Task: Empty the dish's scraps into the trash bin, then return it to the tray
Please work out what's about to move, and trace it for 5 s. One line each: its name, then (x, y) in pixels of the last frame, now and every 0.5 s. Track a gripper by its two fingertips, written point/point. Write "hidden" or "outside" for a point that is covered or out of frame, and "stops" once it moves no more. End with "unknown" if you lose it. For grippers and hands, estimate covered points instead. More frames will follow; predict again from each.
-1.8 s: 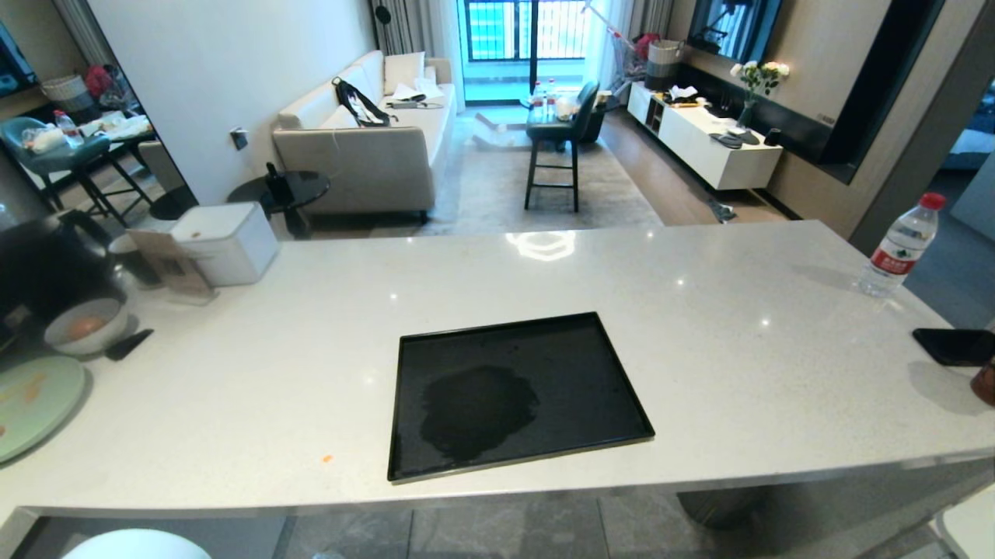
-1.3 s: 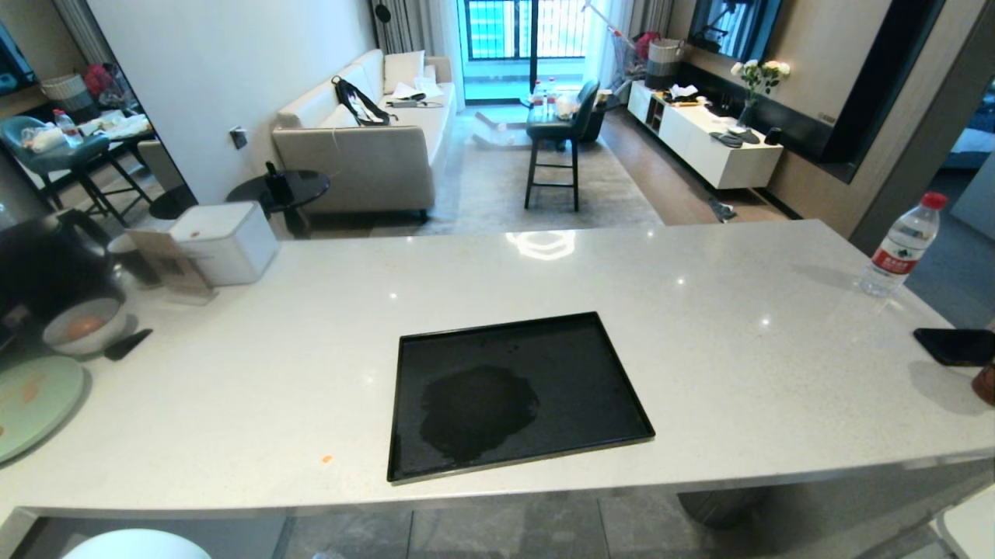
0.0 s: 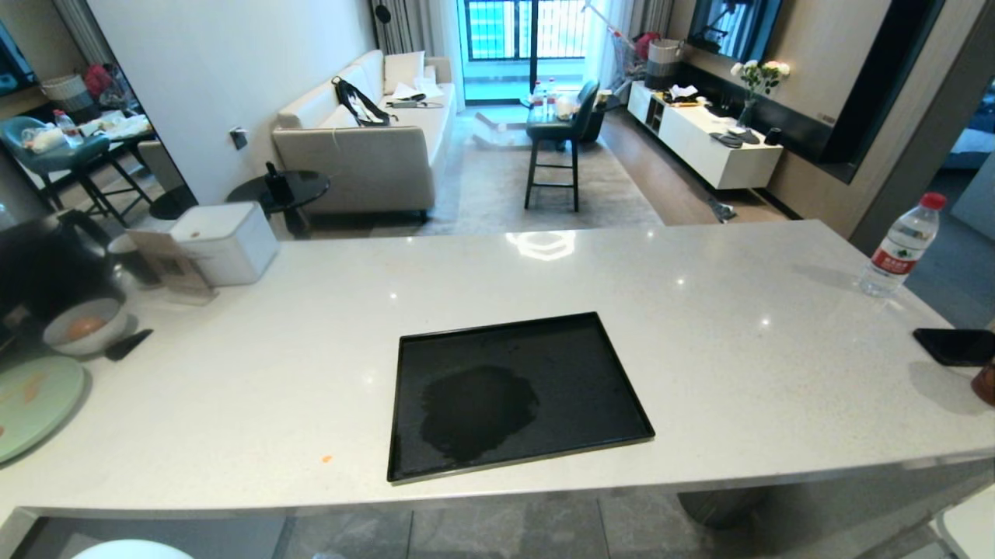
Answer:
light blue bowl: (132, 554) (148, 541) (279, 456) (401, 404) (493, 361) (480, 343) (437, 348) (432, 373) (458, 380) (465, 384) (465, 387)
robot's left gripper: outside (86, 521)/(90, 524) (276, 383)/(279, 386) (413, 345)/(414, 347) (490, 325)/(491, 328) (463, 313)/(465, 314) (388, 346)/(390, 347) (396, 368)/(399, 368) (427, 375)/(430, 375) (434, 383)/(436, 383) (416, 381)/(453, 380)

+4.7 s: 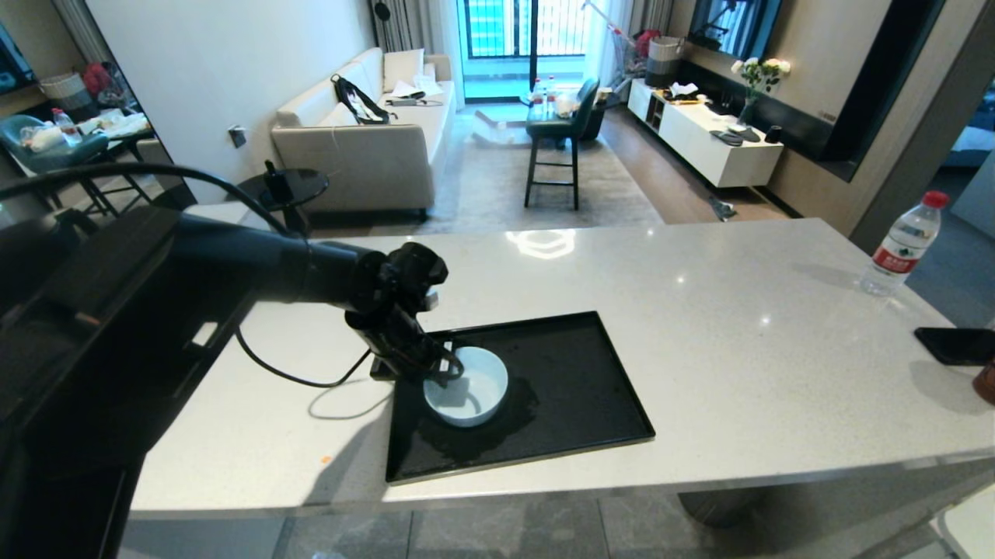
robot's left gripper: (426, 386)/(445, 386) (405, 372)/(454, 369) (356, 364)/(418, 360) (288, 448)/(290, 448) (121, 542)/(124, 543) outside outside outside outside outside outside

